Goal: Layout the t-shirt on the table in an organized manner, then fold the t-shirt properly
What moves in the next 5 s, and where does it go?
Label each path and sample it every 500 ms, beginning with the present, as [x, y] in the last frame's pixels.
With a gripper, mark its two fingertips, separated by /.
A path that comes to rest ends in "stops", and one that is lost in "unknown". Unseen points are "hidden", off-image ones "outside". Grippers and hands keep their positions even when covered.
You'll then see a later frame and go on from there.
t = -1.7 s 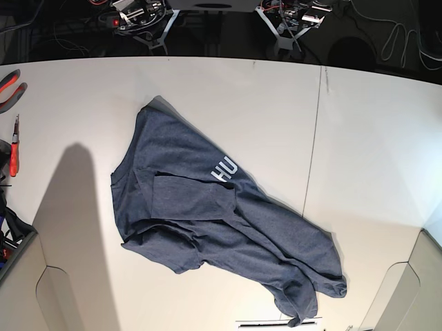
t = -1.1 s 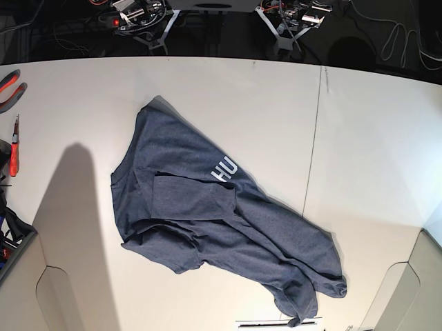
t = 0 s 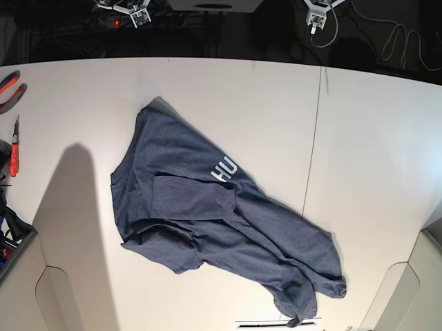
robot's left gripper: [302, 1]/[302, 1] [316, 11]/[315, 11] [326, 110]/[325, 110] [331, 193]/[319, 188] [206, 194]/[201, 183] [157, 181]/[155, 170] [166, 181]/[163, 171] [162, 173]/[158, 163] [155, 192]/[155, 191] [162, 185]/[162, 184] [221, 119]/[221, 119]
robot's right gripper: [137, 4]/[137, 4] [106, 15]/[106, 15] [74, 112]/[73, 112] [85, 167]/[74, 168] [76, 169]/[66, 170] [77, 168]/[67, 169] [79, 167]/[69, 169] stops

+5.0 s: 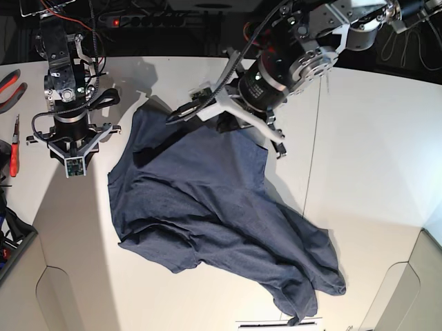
blue t-shirt: [218, 205] [221, 197] [224, 189] [225, 186] [225, 185] [225, 185] [225, 185] [225, 186] [223, 188] [219, 188] [217, 188]
robot's left gripper: [221, 119]/[221, 119] [269, 57]/[269, 56] [292, 72]/[292, 71] [302, 90]/[298, 81] [307, 103]/[302, 94] [299, 123]/[293, 115] [246, 125]/[246, 124] [278, 109]/[277, 108] [249, 77]/[249, 77] [183, 82]/[183, 82] [264, 156]/[264, 156]
robot's right gripper: [81, 170]/[71, 171] [83, 170]/[73, 171] [83, 170]/[73, 171] [83, 170]/[73, 171] [79, 171]/[70, 172] [73, 178]/[73, 178] [145, 197]/[145, 197] [135, 198]/[135, 198] [116, 220]/[115, 220] [115, 256]/[115, 256] [179, 182]/[179, 182]

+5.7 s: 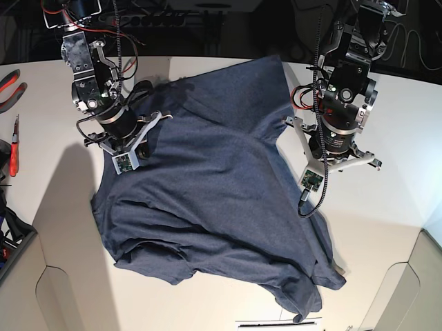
blue t-shirt: [214, 188] [171, 180] [157, 175] [157, 175] [157, 175] [157, 175] [156, 175] [154, 175] [148, 174] [144, 171] [143, 171]
robot's left gripper: [314, 167]/[313, 167] [312, 170]/[312, 170] [320, 182]/[320, 182] [332, 190]/[319, 186] [310, 192]/[299, 190] [308, 209]/[298, 211] [290, 207]/[287, 208] [264, 218]/[263, 218] [259, 245]/[259, 245] [185, 186]/[185, 186] [220, 224]/[212, 212]
robot's right gripper: [137, 148]/[137, 148] [81, 150]/[81, 150] [68, 181]/[67, 181] [183, 185]/[174, 188] [241, 196]/[227, 207] [149, 206]/[137, 211] [153, 187]/[140, 191] [153, 170]/[141, 174] stops

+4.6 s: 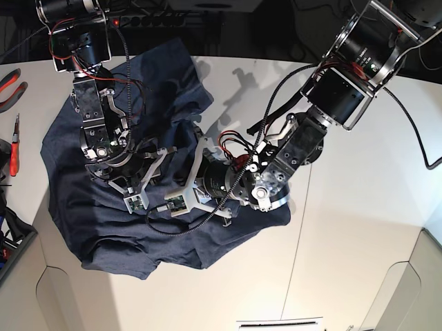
blue t-shirt: [143, 170] [143, 172] [143, 172] [143, 172] [143, 172] [146, 173] [157, 175] [170, 177] [175, 177] stops
robot's left gripper: [181, 174]/[180, 174] [238, 235]/[228, 225] [250, 195]/[239, 188] [239, 203]/[229, 196] [223, 202]/[222, 202] [260, 246]/[259, 246] [352, 265]/[351, 265] [377, 230]/[376, 230] [407, 214]/[397, 211] [379, 188]/[364, 187] [362, 202]/[347, 204]

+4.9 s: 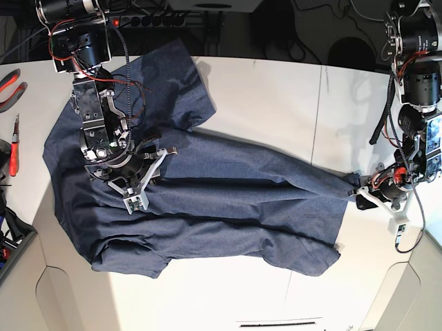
blue t-shirt: [175, 177] [175, 177] [175, 177] [179, 177] [189, 174] [193, 173] [190, 170] [191, 169] [193, 164] [196, 159] [200, 154]
robot's left gripper: [368, 201]/[353, 202] [348, 195]/[347, 195] [357, 211]/[356, 211] [367, 180]/[367, 180] [372, 142]/[372, 142] [390, 148]/[390, 148] [397, 157]/[389, 157] [384, 203]/[383, 203] [337, 186]/[337, 186] [349, 168]/[349, 167] [361, 149]/[361, 149]
robot's right gripper: [152, 168]/[140, 172] [152, 168]/[140, 172] [152, 168]/[140, 172] [150, 169]/[138, 173] [150, 169]/[138, 173] [144, 167]/[132, 172] [145, 177]/[133, 182] [141, 198]/[135, 201] [124, 182]/[123, 182] [123, 168]/[123, 168] [133, 128]/[133, 128]

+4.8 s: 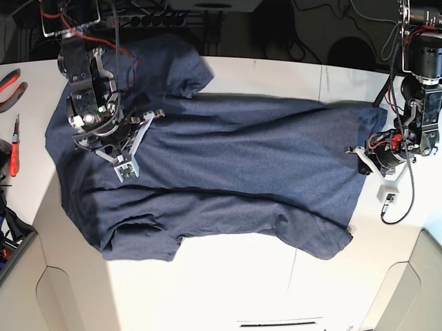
blue t-shirt: [198, 157] [203, 151] [207, 145] [207, 145] [201, 154] [195, 161] [195, 161] [195, 161] [198, 163] [197, 161] [195, 156]
robot's left gripper: [355, 153]/[355, 153] [363, 155]/[362, 155] [361, 164]/[352, 162] [349, 162]/[339, 161] [349, 162]/[339, 161] [349, 161]/[339, 160] [346, 199]/[345, 199] [322, 209]/[322, 209] [319, 232]/[319, 231] [310, 222]/[310, 222] [307, 203]/[306, 202]
robot's right gripper: [133, 144]/[133, 145] [134, 149]/[123, 153] [115, 229]/[92, 234] [122, 233]/[121, 233] [111, 329]/[102, 329] [113, 318]/[105, 318] [231, 210]/[231, 210] [260, 177]/[260, 177] [249, 147]/[249, 147] [243, 131]/[242, 131] [229, 117]/[228, 117]

